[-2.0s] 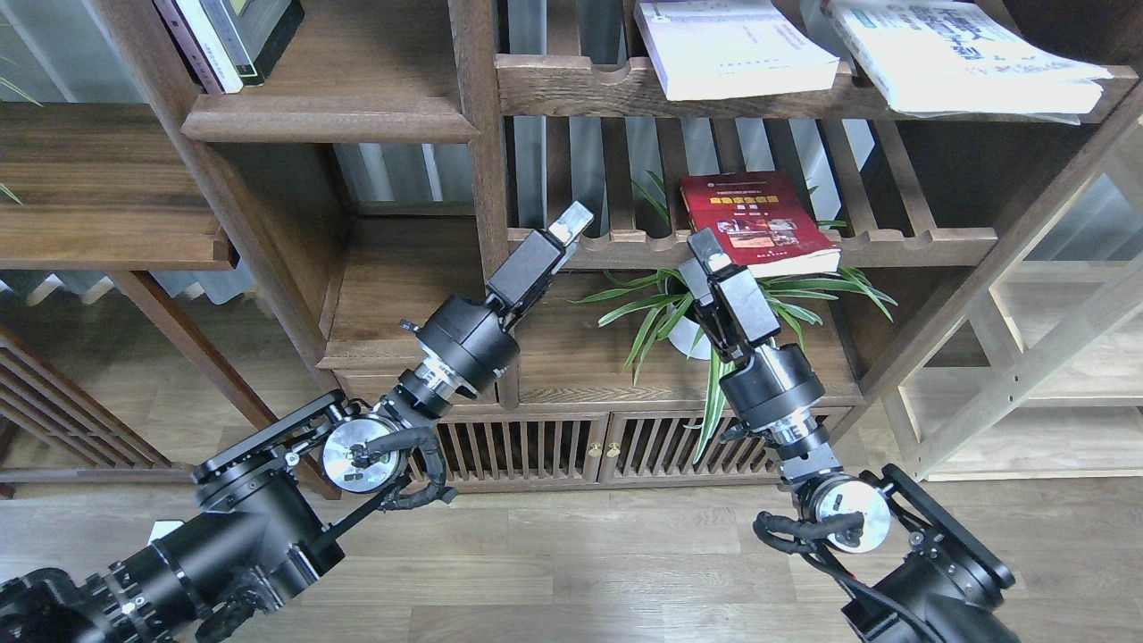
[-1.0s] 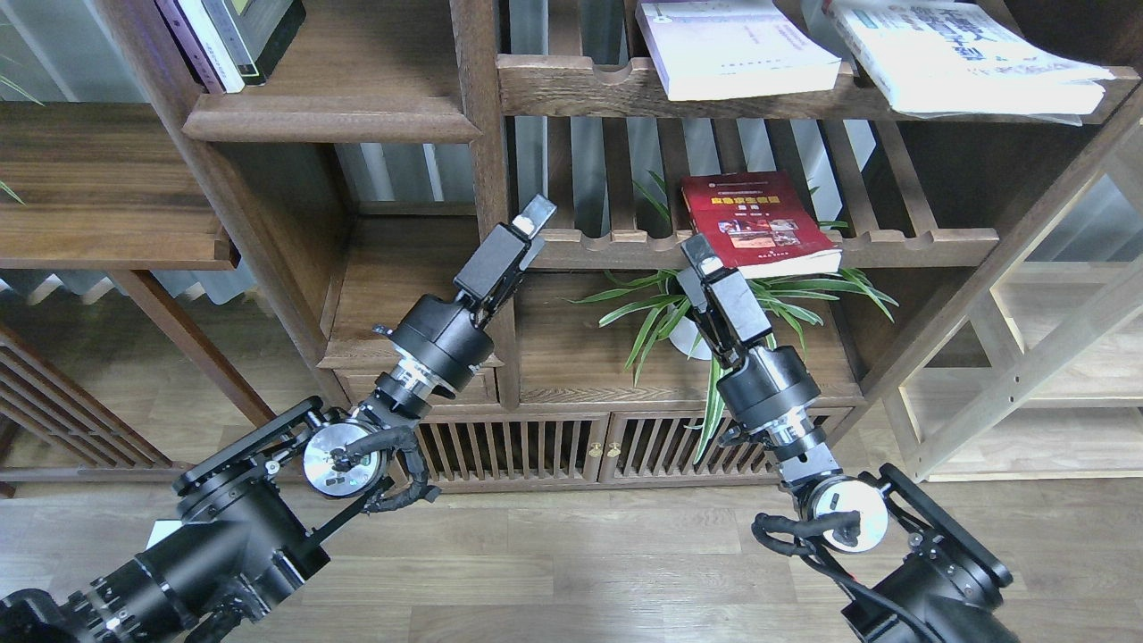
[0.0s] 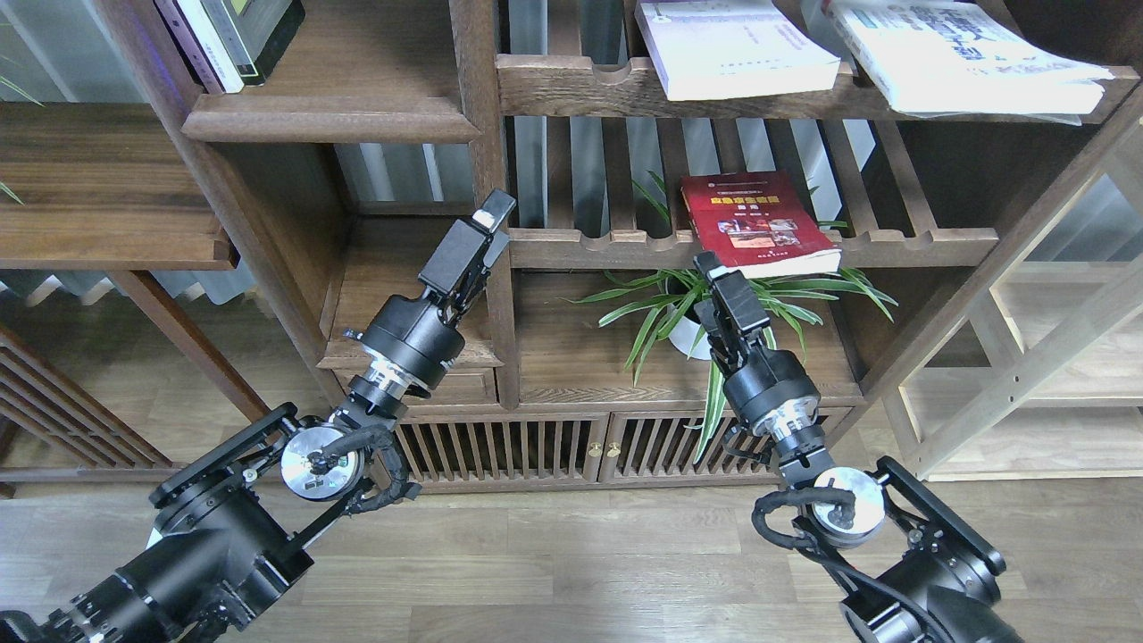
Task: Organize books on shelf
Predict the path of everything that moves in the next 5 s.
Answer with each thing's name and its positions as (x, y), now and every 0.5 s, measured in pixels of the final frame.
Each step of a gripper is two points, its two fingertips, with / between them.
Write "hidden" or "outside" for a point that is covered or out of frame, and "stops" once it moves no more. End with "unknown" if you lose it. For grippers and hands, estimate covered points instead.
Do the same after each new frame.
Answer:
robot's left gripper: (480, 191)/(556, 245) (418, 190)/(498, 235) (424, 198)/(502, 246) (422, 196)/(499, 244) (423, 194)/(500, 242) (418, 188)/(496, 236) (417, 189)/(494, 237) (413, 189)/(491, 236) (408, 192)/(486, 238) (407, 194)/(485, 240) (416, 198)/(493, 246)
robot's right gripper: (741, 276)/(670, 306) (769, 274)/(699, 299) (791, 271)/(721, 294) (806, 252)/(736, 274) (813, 254)/(744, 274) (810, 246)/(742, 267) (803, 246)/(743, 265) (796, 240)/(749, 255) (782, 244)/(751, 254) (778, 242)/(760, 247) (776, 232)/(773, 233)

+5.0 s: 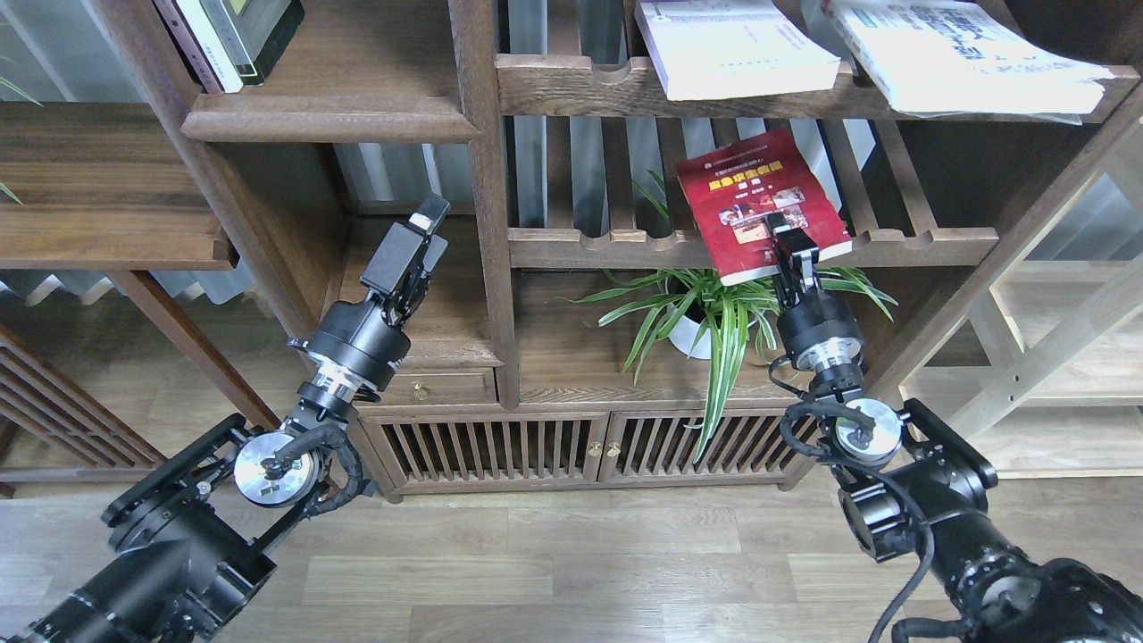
red book: (763, 204) (763, 232) (737, 240) (693, 260) (640, 267) (579, 288) (566, 293) (566, 293) (555, 299) (549, 300) (545, 295)
robot's left gripper: (417, 198)/(494, 246) (422, 202)/(499, 251) (457, 231)/(530, 283) (499, 259)/(570, 312) (509, 275)/(577, 328) (522, 278)/(589, 332) (514, 294)/(574, 344) (520, 292)/(582, 343) (533, 280)/(589, 327) (539, 283)/(575, 313) (546, 287)/(577, 313)
robot's right gripper: (776, 231)/(773, 232) (776, 259)/(773, 260) (757, 274)/(753, 275) (711, 282)/(708, 283) (655, 296)/(651, 297) (599, 322)/(596, 323) (592, 316)/(589, 318) (591, 317)/(588, 319) (582, 322)/(578, 324) (576, 321)/(572, 324) (572, 317)/(568, 320)

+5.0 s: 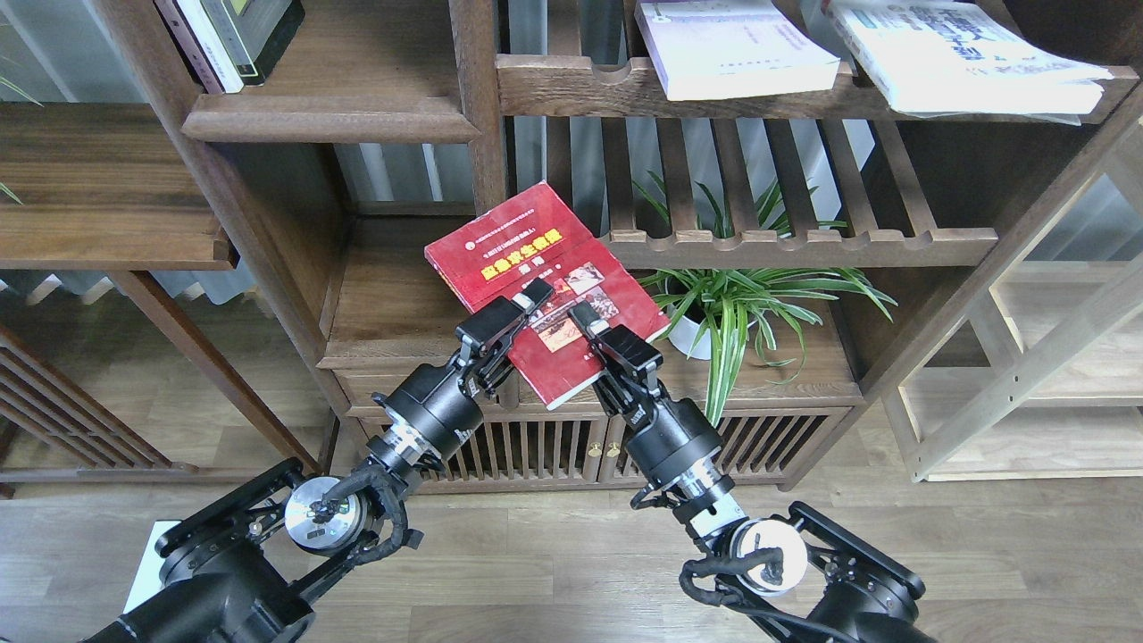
red book: (545, 295) (545, 291) (547, 294) (548, 298) (522, 298) (462, 312) (303, 205) (177, 82) (177, 46) (184, 17) (207, 0)
robot's left gripper: (546, 286)/(577, 312) (551, 287)/(569, 302) (554, 299)/(558, 302) (554, 304)/(556, 305) (526, 306)/(528, 307) (471, 321)/(473, 322) (334, 214)/(334, 214) (191, 74)/(191, 74) (190, 32)/(190, 32) outside outside
robot's right gripper: (570, 318)/(566, 320) (563, 321)/(559, 323) (564, 317)/(553, 323) (595, 302)/(543, 333) (658, 264)/(596, 292) (678, 231)/(614, 257) (708, 226)/(644, 256) (712, 223)/(650, 256) (696, 216)/(635, 251) (701, 212)/(640, 248) (718, 208)/(656, 243)

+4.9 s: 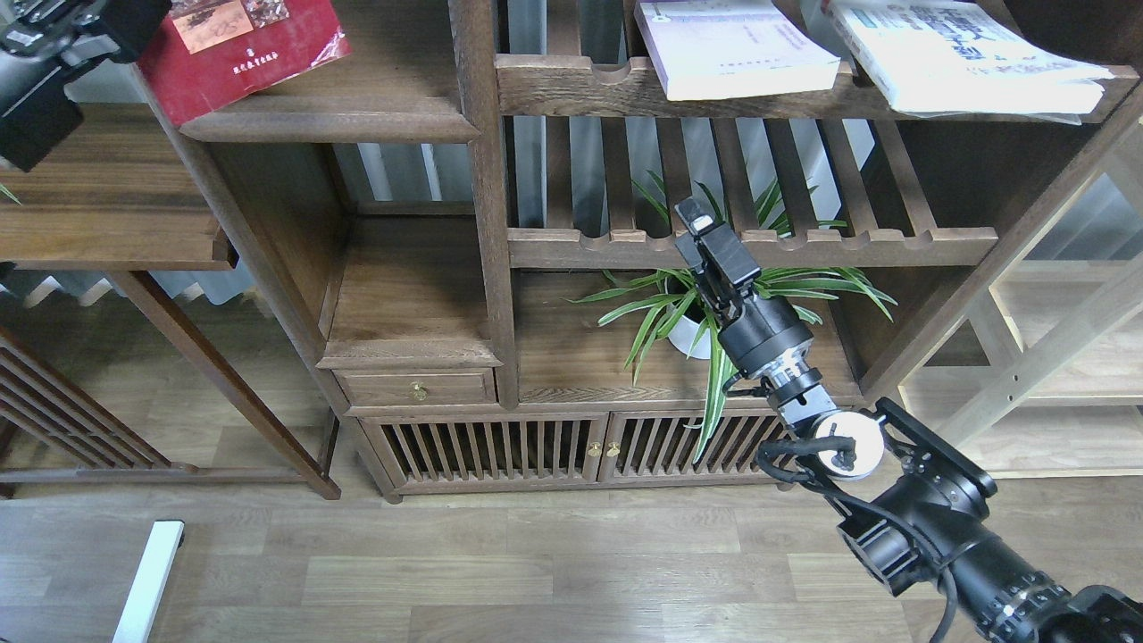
red book: (196, 0) (259, 0) (260, 0) (259, 0) (261, 0) (257, 0) (259, 0) (262, 0) (275, 6) stops
robot's right gripper: (713, 208)/(652, 244) (724, 205)/(661, 240) (727, 208)/(663, 243) (731, 221)/(668, 255) (748, 229)/(685, 262) (754, 237)/(691, 270) (764, 244)/(702, 277) (764, 244)/(702, 277) (769, 246)/(707, 280) stops

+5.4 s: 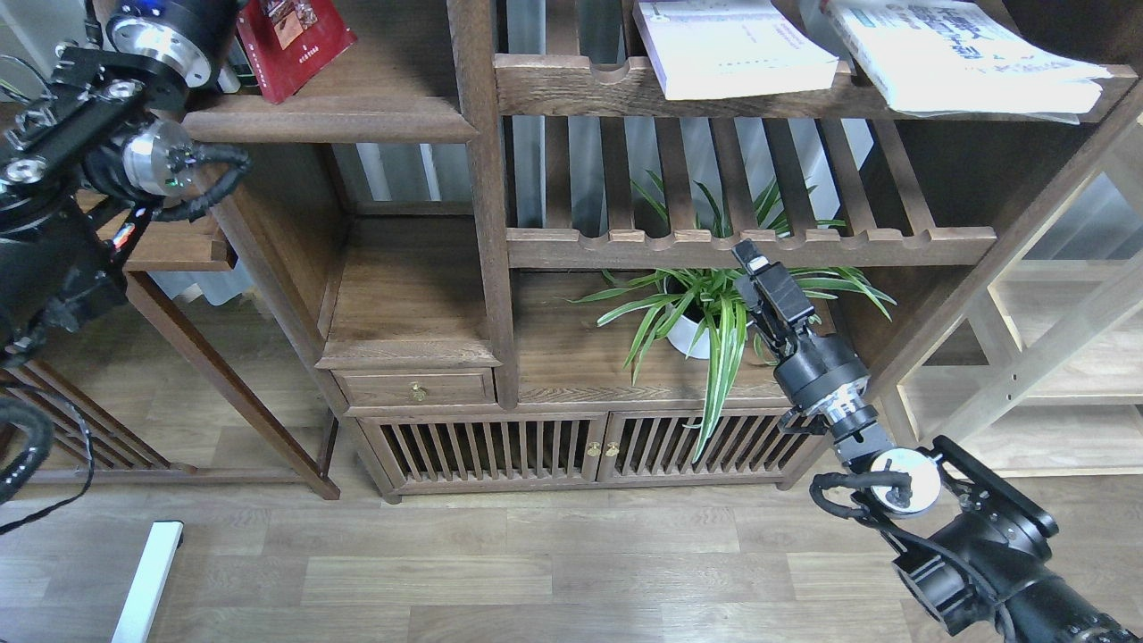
robot's left gripper: outside outside outside outside outside outside outside (415, 197)/(489, 238) (446, 249)/(529, 298) (470, 288)/(550, 335) (481, 280)/(562, 328)
robot's right gripper: (773, 250)/(711, 284) (770, 253)/(709, 288) (760, 268)/(701, 305) (768, 266)/(710, 303) (783, 273)/(723, 310) (790, 273)/(725, 313) (828, 229)/(756, 267) (935, 205)/(853, 227) (1013, 161)/(919, 187) (1062, 115)/(964, 136) (1069, 76)/(969, 96)

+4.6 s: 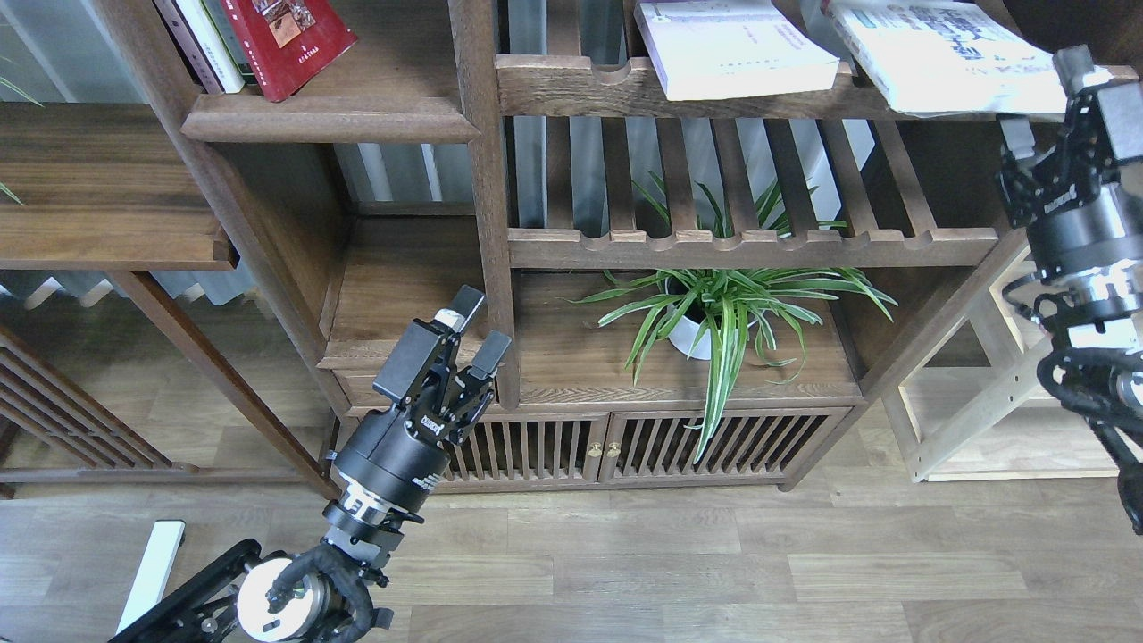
white book with blue print: (959, 50) (959, 50) (959, 50) (959, 50) (959, 50) (959, 50) (958, 48) (955, 45) (961, 26) (990, 10) (1038, 13)
robot's left gripper: (470, 293)/(550, 339) (479, 274)/(561, 322) (477, 271)/(559, 319) (464, 263)/(547, 311) (464, 263)/(546, 310) (464, 261)/(546, 309) (468, 261)/(551, 309) (468, 261)/(551, 310) (467, 261)/(550, 309) (471, 261)/(553, 311) (496, 230)/(582, 286)
robot's right gripper: (1073, 87)/(973, 107) (1057, 85)/(959, 105) (1033, 90)/(939, 111) (1016, 83)/(927, 107) (1011, 72)/(927, 94) (1009, 65)/(927, 86) (1002, 72)/(935, 89) (992, 68)/(948, 78) (961, 50)/(956, 51) (1008, 40)/(1003, 41) (1053, 39)/(1048, 39)

